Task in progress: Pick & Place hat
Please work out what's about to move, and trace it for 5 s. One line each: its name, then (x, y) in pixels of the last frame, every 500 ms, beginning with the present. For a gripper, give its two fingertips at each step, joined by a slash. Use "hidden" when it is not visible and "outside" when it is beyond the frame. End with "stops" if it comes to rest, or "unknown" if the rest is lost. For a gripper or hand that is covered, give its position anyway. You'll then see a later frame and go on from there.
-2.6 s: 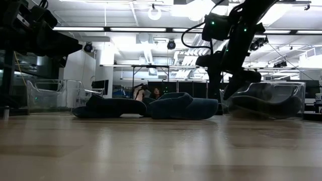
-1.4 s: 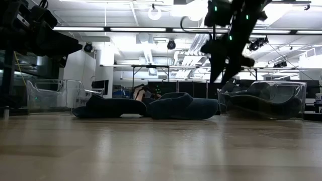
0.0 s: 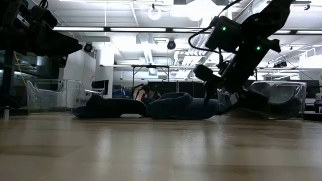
dark blue baseball cap: (183, 107) (184, 106) (176, 104) (169, 101) (166, 98) (167, 87) (170, 67) (180, 29) (185, 14) (172, 27) (175, 29)
robot's right gripper: (204, 107)/(219, 114) (206, 108)/(221, 113) (195, 100)/(208, 107) (181, 87)/(192, 96) (175, 83)/(183, 90) (177, 85)/(177, 85) (185, 51)/(185, 51) (200, 7)/(200, 7) (203, 6)/(203, 6) (192, 22)/(192, 22) (198, 24)/(197, 24)

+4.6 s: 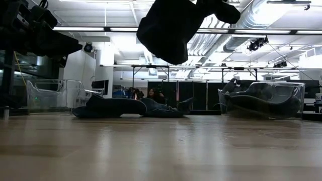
dark blue baseball cap: (170, 29) (177, 29) (177, 30) (176, 30) (176, 30) (171, 37) (166, 45) (166, 49) (166, 44) (164, 39) (162, 35)
robot's left gripper: (81, 48)/(77, 44) (86, 49)/(84, 46) (86, 50)/(85, 47) (85, 49)/(84, 45) (89, 27)/(87, 16) (116, 14)/outside outside/(144, 0) (161, 7)/(159, 15) (160, 10)/(157, 17) (161, 8)/(160, 15) (163, 9)/(162, 13)
robot's right gripper: (192, 22)/(192, 22) (198, 24)/(198, 24) (199, 25)/(198, 24) (199, 24)/(199, 24) (198, 25)/(198, 25) (192, 31)/(192, 31) (187, 38)/(187, 37) (188, 43)/(188, 43) (188, 38)/(188, 38) (188, 31)/(188, 30) (187, 29)/(187, 29)

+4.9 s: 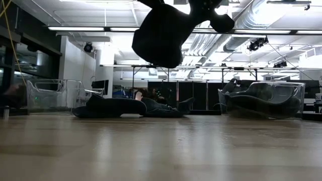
dark blue baseball cap: (162, 35) (160, 36) (157, 38) (137, 42) (109, 47) (90, 50) (82, 57) (73, 65) (61, 77) (63, 85) (63, 90)
robot's left gripper: (163, 8)/(162, 14) (165, 10)/(164, 10) (164, 11)/(164, 11) (144, 24)/(144, 24) (118, 31)/(118, 31) (97, 32)/(97, 32) (89, 40)/(89, 40) (89, 42)/(89, 42) (88, 56)/(88, 56) (88, 67)/(88, 67) (84, 72)/(84, 72)
robot's right gripper: (187, 29)/(187, 29) (186, 29)/(186, 29) (186, 30)/(184, 27) (193, 21)/(190, 15) (204, 28)/(201, 24) (198, 27)/(197, 23) (184, 22)/(184, 22) (174, 30)/(175, 31) (174, 30)/(175, 32) (174, 31)/(176, 33) (189, 44)/(190, 44)

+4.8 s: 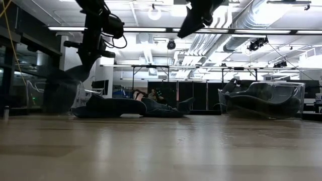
dark blue baseball cap: (63, 89) (62, 92) (66, 95) (68, 97) stops
robot's left gripper: (85, 71)/(85, 72) (85, 77)/(85, 77) (86, 78)/(90, 79) (83, 77)/(92, 80) (89, 74)/(100, 79) (97, 67)/(107, 70) (113, 54)/(121, 52) (120, 51)/(129, 49) stops
robot's right gripper: (179, 36)/(181, 37) (199, 50)/(200, 50) (209, 59)/(209, 58) (211, 69)/(210, 67) (195, 61)/(194, 60) (192, 78)/(191, 76) (188, 82)/(191, 82) (190, 84)/(196, 89) (186, 93)/(198, 102) (180, 99)/(192, 109) (178, 100)/(188, 109)

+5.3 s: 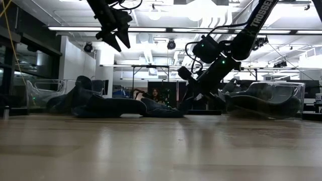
dark grey baseball cap: (165, 108) (164, 108) (169, 83) (174, 62) (178, 55) (178, 55) (176, 50) (174, 46) (174, 43) (174, 43) (167, 44)
robot's left gripper: (120, 52)/(128, 49) (120, 52)/(129, 48) (121, 52)/(131, 47) (133, 50)/(143, 41) (146, 52)/(156, 41) (156, 59)/(165, 46) (157, 58)/(165, 44) (161, 54)/(169, 39) (162, 52)/(169, 40) (164, 49)/(165, 47) (164, 48)/(164, 48)
robot's right gripper: (181, 103)/(185, 107) (184, 102)/(184, 102) (187, 74)/(187, 74) (194, 45)/(194, 45) (198, 38)/(198, 39) (198, 38)/(198, 38) (196, 34)/(196, 35) (194, 29)/(194, 30) (194, 26)/(194, 26) (193, 27)/(193, 27) (193, 26)/(194, 29)

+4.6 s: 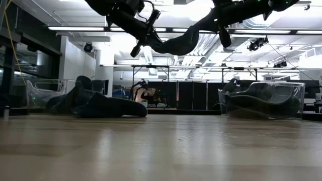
dark grey baseball cap: (174, 43) (165, 44) (156, 46) (147, 47) (131, 50) (114, 52) (97, 55) (85, 61) (82, 67) (82, 74) (81, 77)
robot's left gripper: (164, 48)/(165, 48) (164, 48)/(164, 48) (162, 49)/(162, 48) (137, 48)/(137, 48) (105, 48)/(105, 48) (88, 62)/(88, 62) (87, 54)/(87, 54) (70, 56)/(71, 56) (65, 59)/(66, 59) (66, 70)/(67, 70) (64, 75)/(66, 75)
robot's right gripper: (193, 27)/(193, 27) (193, 25)/(194, 30) (202, 14)/(205, 27) (219, 19)/(223, 31) (220, 27)/(225, 39) (220, 28)/(225, 39) (220, 29)/(226, 41) (221, 31)/(227, 42) (221, 31)/(226, 42) (220, 31)/(225, 43) (220, 28)/(224, 41)

